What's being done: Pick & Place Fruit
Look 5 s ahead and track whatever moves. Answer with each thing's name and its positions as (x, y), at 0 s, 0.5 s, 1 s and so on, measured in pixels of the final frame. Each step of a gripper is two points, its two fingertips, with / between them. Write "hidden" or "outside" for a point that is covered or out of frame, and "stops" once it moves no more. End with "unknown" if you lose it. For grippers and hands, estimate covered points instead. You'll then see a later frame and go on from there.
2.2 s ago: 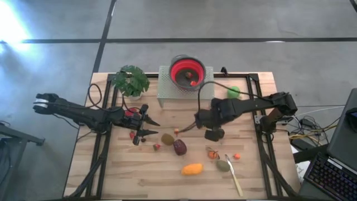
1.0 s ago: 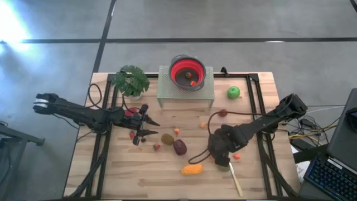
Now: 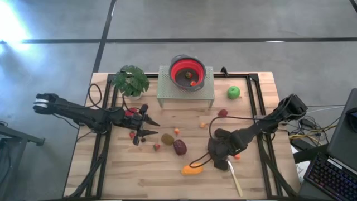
dark red plum: (223, 113) (223, 113) (223, 113) hidden hidden hidden hidden (221, 114) (213, 109) (203, 98) (191, 80)
robot's right gripper: (216, 155)/(217, 150) (222, 151)/(223, 146) (223, 130)/(227, 122) (223, 116)/(229, 109) (221, 114)/(227, 108) (221, 117)/(226, 111) (220, 118)/(224, 113) (220, 119)/(223, 115) (210, 113)/(212, 108) (201, 103)/(203, 97) (187, 84)/(190, 79)

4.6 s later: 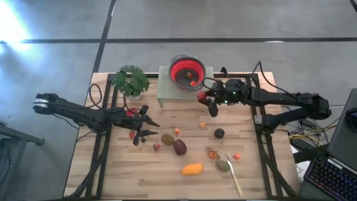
dark red plum: (201, 96) (188, 77) (182, 75) (182, 79) (183, 83) stops
robot's right gripper: (198, 100)/(200, 94) (186, 81)/(189, 76) (182, 73)/(187, 68) (182, 74)/(188, 67) (193, 78)/(199, 68) (215, 77)/(223, 70) (226, 85)/(234, 80) (229, 86)/(238, 82) (226, 86)/(237, 82) (226, 86)/(238, 81) (227, 90)/(240, 87)

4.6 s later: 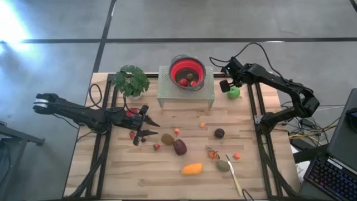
green apple: (233, 93) (233, 93) (233, 93) (233, 93) (233, 93) (233, 93) (233, 90) (230, 79) (216, 69) (198, 66) (189, 65)
robot's right gripper: (226, 86)/(238, 82) (227, 90)/(239, 87) (227, 93)/(239, 90) (225, 94)/(238, 92) (227, 95)/(239, 93) (228, 95)/(239, 93) (229, 93)/(239, 91) (224, 80)/(234, 78) (209, 71)/(218, 68) (190, 70)/(200, 64) (184, 70)/(194, 64)

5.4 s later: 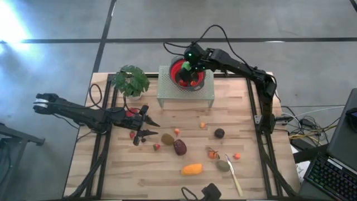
robot's right gripper: (183, 73)/(193, 65) (184, 72)/(194, 64) (184, 70)/(194, 62) (188, 67)/(198, 59) (193, 74)/(204, 64) (199, 81)/(208, 69) (217, 103)/(226, 89) (226, 112)/(231, 98) (220, 123)/(222, 108) (224, 129)/(223, 115) (227, 128)/(226, 112)

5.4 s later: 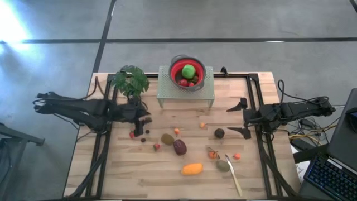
robot's left gripper: (150, 114)/(151, 120) (131, 110)/(136, 119) (128, 111)/(136, 118) (129, 107)/(137, 115) (126, 107)/(136, 116) (122, 110)/(132, 117) (124, 111)/(134, 119) (125, 115)/(133, 124) (120, 116)/(128, 126) (119, 115)/(128, 125) (128, 107)/(136, 118)

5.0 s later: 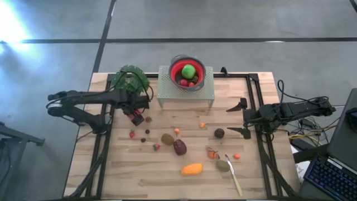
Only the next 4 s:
red pomegranate: (133, 113) (132, 113) (132, 113) (133, 114) (133, 114) (134, 113) (134, 113) (144, 104) (167, 83)
robot's left gripper: (128, 107)/(136, 118) (130, 103)/(139, 113) (129, 105)/(138, 115) (130, 108)/(139, 117) (130, 109)/(139, 117) (130, 110)/(139, 119) (129, 111)/(137, 120) (139, 103)/(148, 111) (168, 76)/(175, 86)

